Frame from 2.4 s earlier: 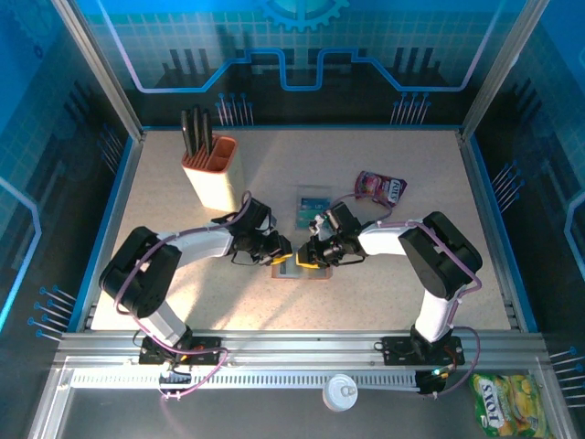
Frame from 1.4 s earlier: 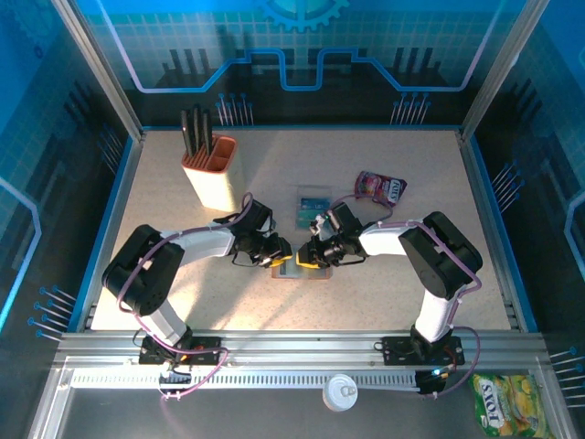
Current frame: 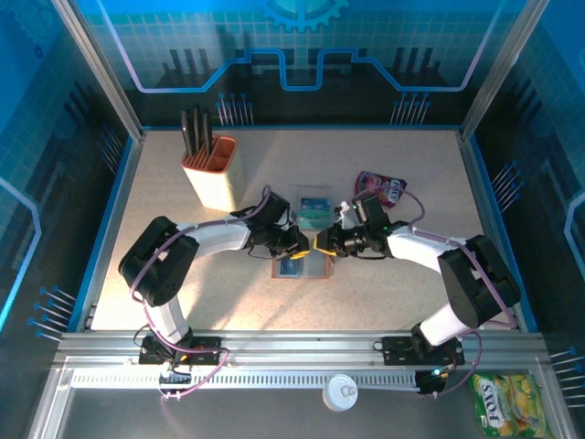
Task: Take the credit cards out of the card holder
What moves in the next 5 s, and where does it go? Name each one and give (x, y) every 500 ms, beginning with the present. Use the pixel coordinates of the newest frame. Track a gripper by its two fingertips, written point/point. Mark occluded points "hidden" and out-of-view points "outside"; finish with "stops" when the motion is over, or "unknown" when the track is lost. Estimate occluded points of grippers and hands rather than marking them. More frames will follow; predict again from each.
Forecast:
robot's left gripper: (305, 254)/(309, 252) (310, 254)/(317, 251) (314, 248)/(321, 245) (301, 246)/(307, 242) (282, 253)/(288, 249) (279, 258)/(282, 256) (278, 263)/(280, 262) (278, 264)/(280, 262) (278, 264)/(281, 262) (278, 263)/(281, 262) (280, 259)/(283, 257)
robot's right gripper: (315, 246)/(319, 248) (318, 245)/(323, 248) (323, 239)/(328, 242) (310, 241)/(316, 244) (291, 252)/(297, 253) (292, 255)/(298, 256) (292, 257)/(299, 259) (294, 259)/(300, 260) (296, 260)/(303, 261) stops

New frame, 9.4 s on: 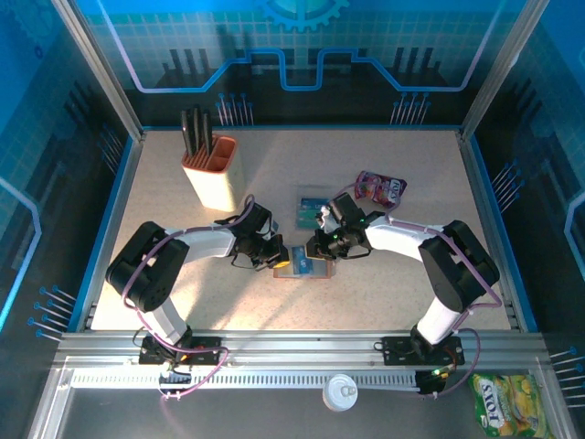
blue credit card: (303, 260) (303, 260) (303, 260) (302, 261) (302, 261) (302, 260) (305, 259) (310, 252) (320, 236) (327, 223) (324, 213)
robot's right gripper: (307, 255)/(310, 256) (308, 257)/(313, 258) (309, 258)/(315, 259) (307, 259)/(314, 260) (306, 261)/(312, 262) (307, 260)/(310, 261) (309, 259)/(310, 260) (318, 256)/(319, 256) (323, 235)/(324, 235) (335, 226)/(335, 225) (324, 205)/(324, 204)

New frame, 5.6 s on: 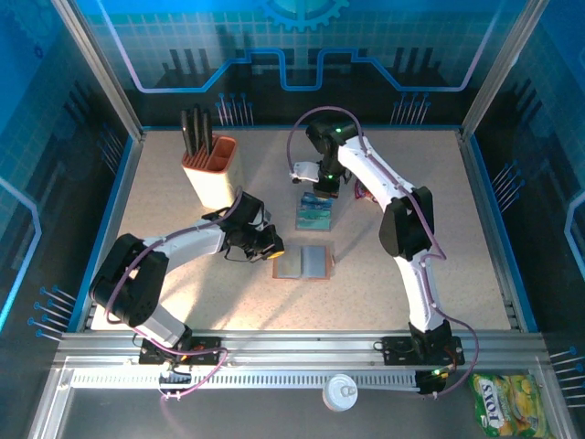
robot's left gripper: (282, 252)/(283, 251) (281, 252)/(283, 251) (278, 251)/(280, 251) (272, 259)/(272, 259) (274, 264)/(274, 264) stops
robot's right gripper: (321, 197)/(321, 196) (322, 197)/(322, 193) (325, 206)/(326, 201) (317, 215)/(321, 210) (311, 225)/(316, 221) (297, 239)/(303, 238) (288, 252)/(292, 253) (285, 254)/(292, 255) (285, 257)/(294, 258) (289, 260)/(298, 261) (292, 259)/(301, 260)

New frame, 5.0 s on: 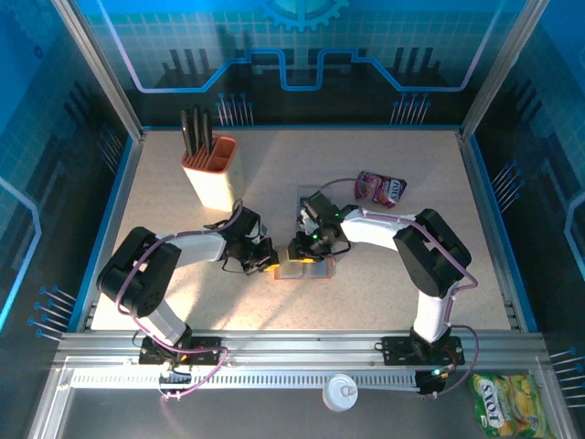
robot's left gripper: (278, 265)/(278, 265) (278, 265)/(278, 265) (277, 258)/(279, 257) (283, 256)/(288, 254) (285, 259)/(291, 256) (289, 259)/(294, 255) (291, 258)/(296, 255) (304, 258)/(309, 255) (314, 256)/(320, 252) (318, 252)/(326, 247) (310, 247)/(317, 242)
robot's right gripper: (292, 259)/(301, 260) (295, 259)/(305, 261) (296, 260)/(304, 262) (296, 260)/(304, 262) (296, 259)/(303, 261) (296, 258)/(303, 261) (300, 247)/(307, 249) (311, 244)/(318, 246) (318, 244)/(325, 246) stops

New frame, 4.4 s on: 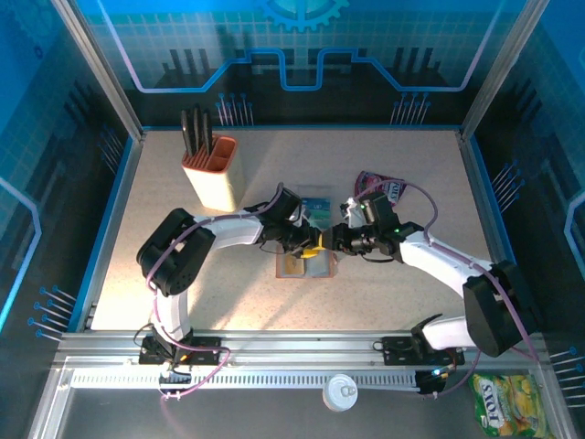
robot's left gripper: (317, 253)/(325, 248) (315, 248)/(322, 244) (293, 245)/(299, 240) (285, 252)/(291, 246) (284, 253)/(290, 248) (283, 254)/(290, 248) (282, 255)/(288, 250) (282, 258)/(284, 256) stops
robot's right gripper: (320, 243)/(328, 245) (321, 243)/(329, 245) (307, 254)/(314, 255) (307, 260)/(314, 262) (305, 256)/(313, 258) (305, 270)/(313, 271) (302, 258)/(310, 259) (297, 250)/(305, 251) (296, 256)/(304, 258) stops

